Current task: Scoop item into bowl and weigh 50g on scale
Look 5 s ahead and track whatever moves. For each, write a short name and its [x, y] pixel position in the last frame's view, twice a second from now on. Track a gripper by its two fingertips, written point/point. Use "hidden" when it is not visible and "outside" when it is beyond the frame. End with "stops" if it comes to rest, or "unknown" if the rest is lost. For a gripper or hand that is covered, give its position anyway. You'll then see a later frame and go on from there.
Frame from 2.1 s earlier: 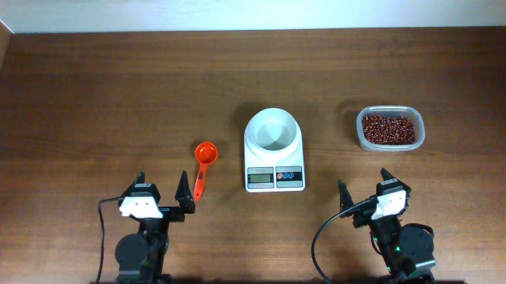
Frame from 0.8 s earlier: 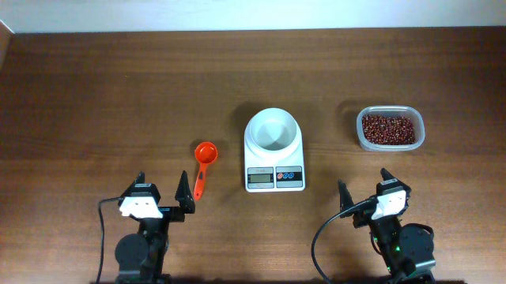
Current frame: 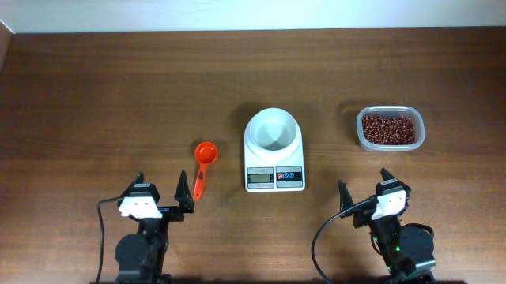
robot's left gripper: [143, 174]/[183, 172] [142, 174]/[182, 172] [150, 177]/[189, 178] [171, 132]/[184, 131] [196, 159]/[207, 159] [185, 154]/[207, 155] [187, 158]/[210, 159] [199, 168]/[216, 169] [197, 169]/[214, 170] [192, 167]/[220, 169] [197, 168]/[214, 169]

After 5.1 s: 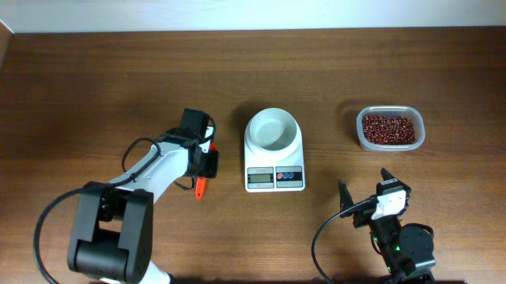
orange measuring scoop: [204, 166] [212, 153] [228, 127] [244, 100] [245, 103] [247, 107] [253, 111] [261, 109] [274, 110] [312, 115] [374, 123]
robot's left gripper: [198, 168]/[213, 169] [201, 172]/[207, 173] [244, 143]/[248, 142] [249, 108]/[252, 104] [249, 111]/[252, 106] [248, 118]/[251, 113] [260, 121]/[262, 115] [273, 117]/[275, 111] [275, 119]/[277, 113] [252, 103]/[280, 93] [272, 132]/[272, 132]
robot's right gripper: [342, 181]/[381, 171] [342, 181]/[381, 171] [342, 181]/[381, 171] [342, 181]/[381, 171] [342, 181]/[381, 171] [343, 181]/[382, 171] [327, 115]/[367, 103] [272, 122]/[288, 124] [273, 116]/[273, 116] [366, 110]/[367, 110] [406, 121]/[406, 121]

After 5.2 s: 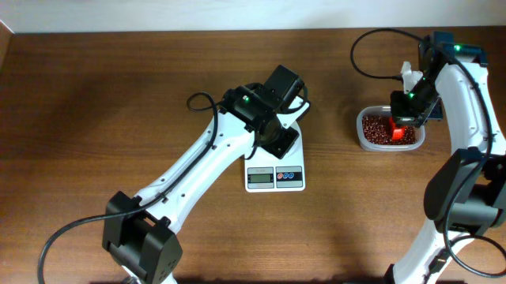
robot's left gripper: [280, 142]/[280, 142] [277, 141]/[278, 141] [284, 162]/[284, 162] [280, 176]/[280, 176] [283, 169]/[283, 169] [283, 190]/[283, 190] [280, 172]/[280, 172] [283, 177]/[283, 177] [297, 191]/[297, 191] [171, 82]/[171, 82] [227, 146]/[264, 157]
robot's right gripper: [398, 125]/[398, 125] [389, 127]/[404, 129] [383, 118]/[419, 122] stops

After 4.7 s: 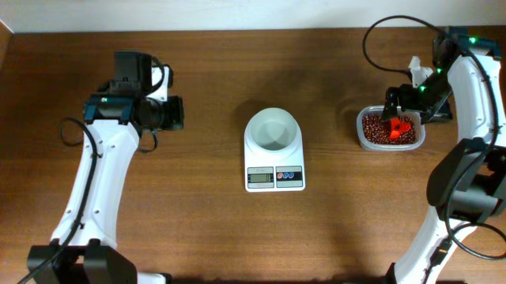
orange measuring scoop: [399, 127] [399, 127] [399, 127] [399, 127] hidden hidden [397, 126] [404, 125] [408, 120] [384, 106] [295, 113]
robot's left gripper: [176, 118]/[176, 118] [241, 155]/[278, 170] [238, 166]/[278, 174] stops
robot's right gripper: [383, 118]/[419, 122] [383, 118]/[419, 122] [392, 108]/[417, 113] [388, 130]/[403, 133] [389, 129]/[404, 131] [397, 128]/[397, 128] [396, 125]/[396, 125] [413, 128]/[413, 128] [421, 121]/[421, 121] [392, 109]/[392, 110] [302, 113]/[302, 113]

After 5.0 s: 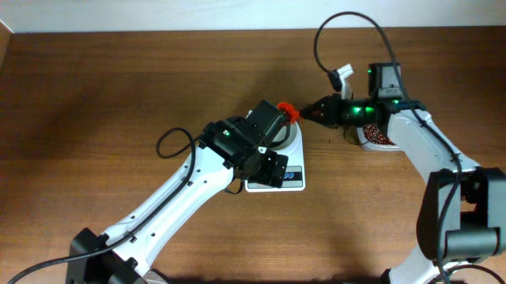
orange measuring scoop: [295, 113] [289, 111] [290, 107] [323, 107] [405, 124] [395, 128] [403, 127] [409, 124] [415, 118] [328, 109] [303, 106]
robot's right gripper: [302, 113]/[302, 113] [297, 116]/[297, 116] [287, 115]/[287, 115] [322, 97]/[322, 97] [413, 127]/[413, 127] [387, 130]/[387, 130] [412, 127]/[412, 127] [424, 129]/[424, 129] [424, 122]/[424, 122] [341, 110]/[341, 110] [301, 111]/[301, 111]

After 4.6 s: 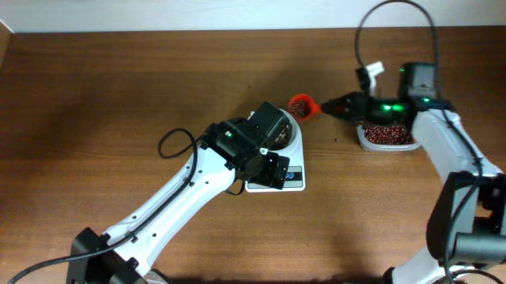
orange measuring scoop: [311, 107] [301, 106] [291, 104] [286, 103] [289, 100] [289, 101] [289, 103] [289, 103] [289, 102] [288, 102] [285, 104]
robot's right gripper: [320, 108]/[320, 108] [302, 110]/[302, 111] [299, 103]/[299, 103] [294, 104]/[294, 103] [297, 100]/[297, 100] [297, 100]/[297, 100] [294, 104]/[294, 104] [294, 103]/[295, 103] [294, 102]/[294, 102] [292, 103]/[293, 103] [290, 105]/[290, 105]

